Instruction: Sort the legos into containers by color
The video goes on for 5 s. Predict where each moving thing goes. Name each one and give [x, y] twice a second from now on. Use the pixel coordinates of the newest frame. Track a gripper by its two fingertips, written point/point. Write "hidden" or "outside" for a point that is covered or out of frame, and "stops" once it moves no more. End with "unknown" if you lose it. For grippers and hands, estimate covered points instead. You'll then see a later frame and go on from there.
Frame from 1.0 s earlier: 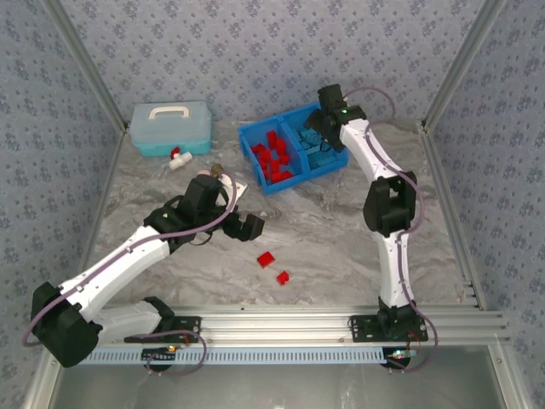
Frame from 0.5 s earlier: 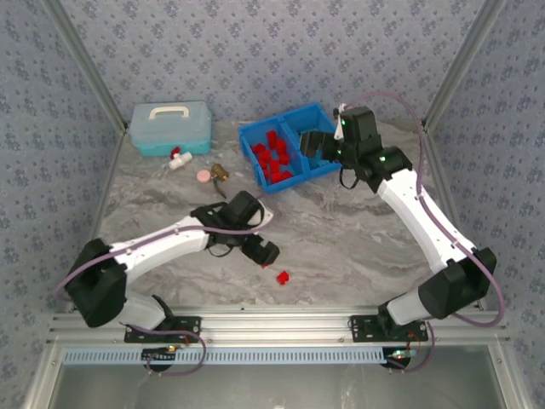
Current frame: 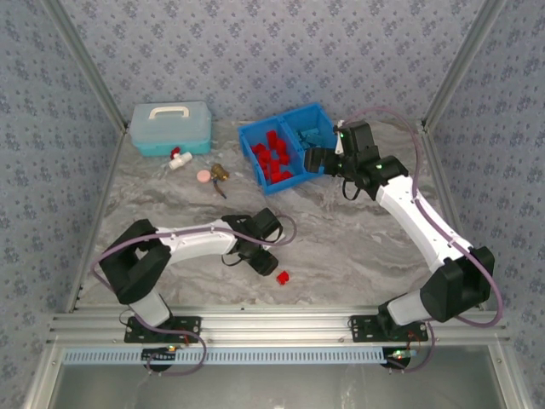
larger red lego brick: hidden [269, 228] [274, 139] hidden hidden [270, 154] [270, 154] [270, 154] [270, 154] hidden [270, 154]
robot's left gripper: [256, 254]/[269, 267] [259, 248]/[266, 254] [270, 139]/[278, 142] [268, 142]/[276, 145] [266, 143]/[279, 147] [272, 140]/[287, 147] [280, 240]/[292, 250] [277, 276]/[288, 287] [282, 274]/[287, 279] [290, 170]/[296, 174] [274, 144]/[280, 146]
robot's right gripper: [311, 158]/[342, 161] [311, 158]/[342, 161] [314, 159]/[345, 162] [322, 164]/[353, 168] [323, 164]/[354, 168] [324, 163]/[355, 168] [322, 162]/[351, 168] [322, 162]/[351, 169] [321, 163]/[350, 171] [322, 164]/[351, 171] [326, 170]/[355, 177]

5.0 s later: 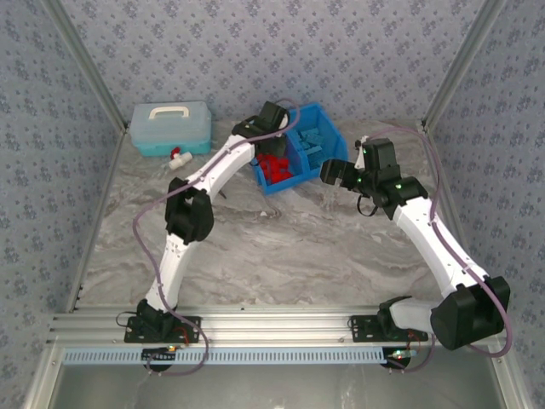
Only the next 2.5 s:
robot's left gripper: [273, 144]/[280, 146] [266, 144]/[280, 147] [209, 145]/[241, 154] [155, 195]/[188, 195] [151, 200]/[181, 197] [154, 196]/[183, 193]
robot's right gripper: [326, 170]/[355, 177] [330, 172]/[360, 179] [373, 191]/[404, 199] [371, 197]/[400, 201] [364, 194]/[393, 196] [364, 193]/[393, 195]

